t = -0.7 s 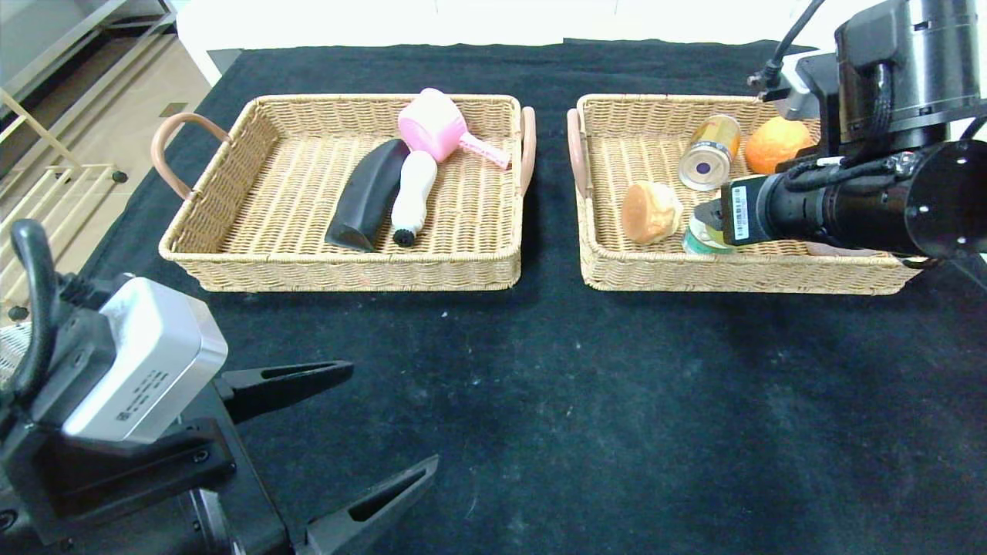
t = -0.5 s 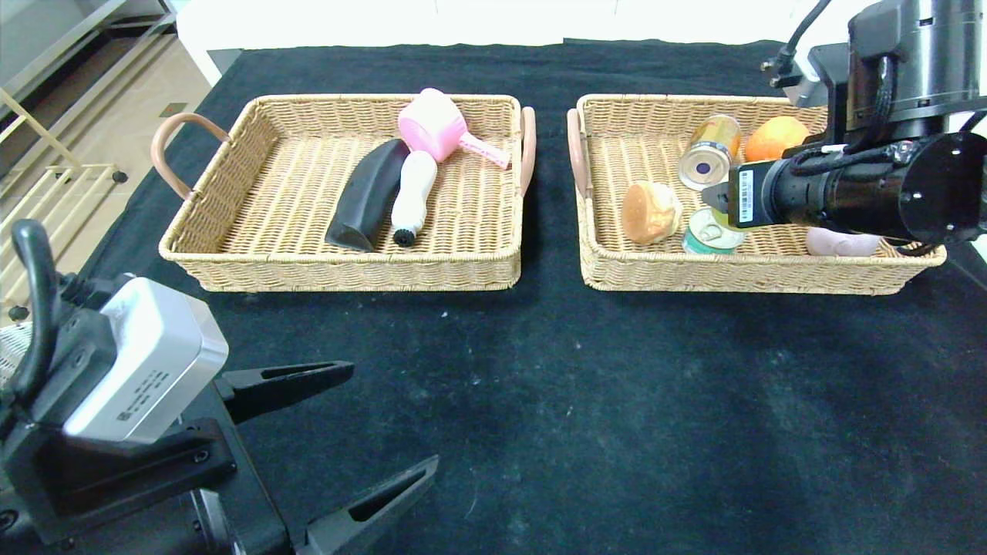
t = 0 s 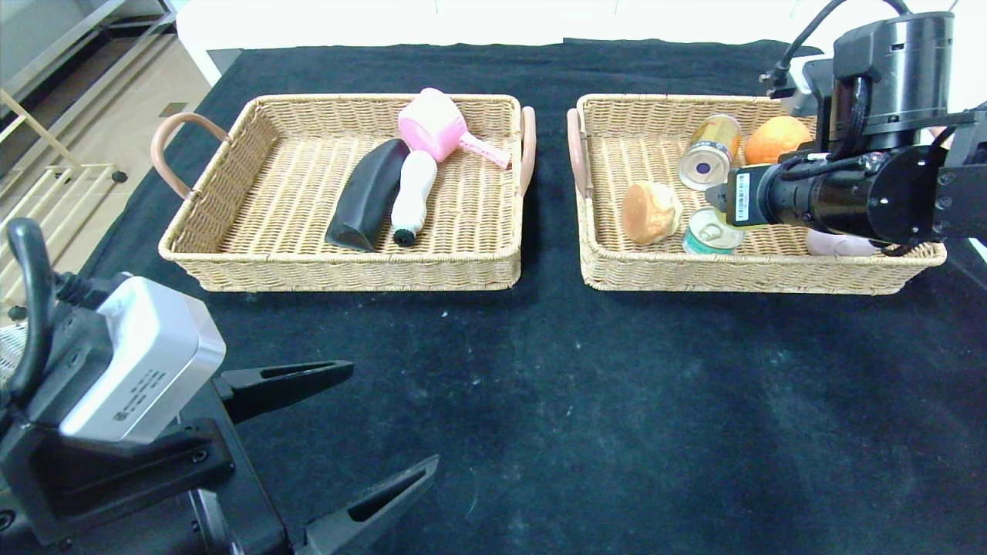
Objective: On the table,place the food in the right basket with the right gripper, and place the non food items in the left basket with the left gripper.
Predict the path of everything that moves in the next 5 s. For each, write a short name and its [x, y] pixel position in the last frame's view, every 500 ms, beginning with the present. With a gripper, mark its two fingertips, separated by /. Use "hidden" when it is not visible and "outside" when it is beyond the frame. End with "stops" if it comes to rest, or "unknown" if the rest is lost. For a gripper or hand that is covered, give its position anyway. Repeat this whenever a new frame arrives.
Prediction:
left gripper: [438, 458]/[353, 364] [437, 456]/[352, 364] [436, 452]/[350, 361] [359, 429]/[263, 355] [270, 403]/[162, 349] [222, 388]/[108, 345] outside outside outside outside outside
right gripper: [740, 182]/[742, 222] [737, 175]/[745, 226] [740, 167]/[748, 221] [800, 218]/[834, 280] [869, 277]/[934, 349] [905, 308]/[985, 385] outside outside outside outside outside

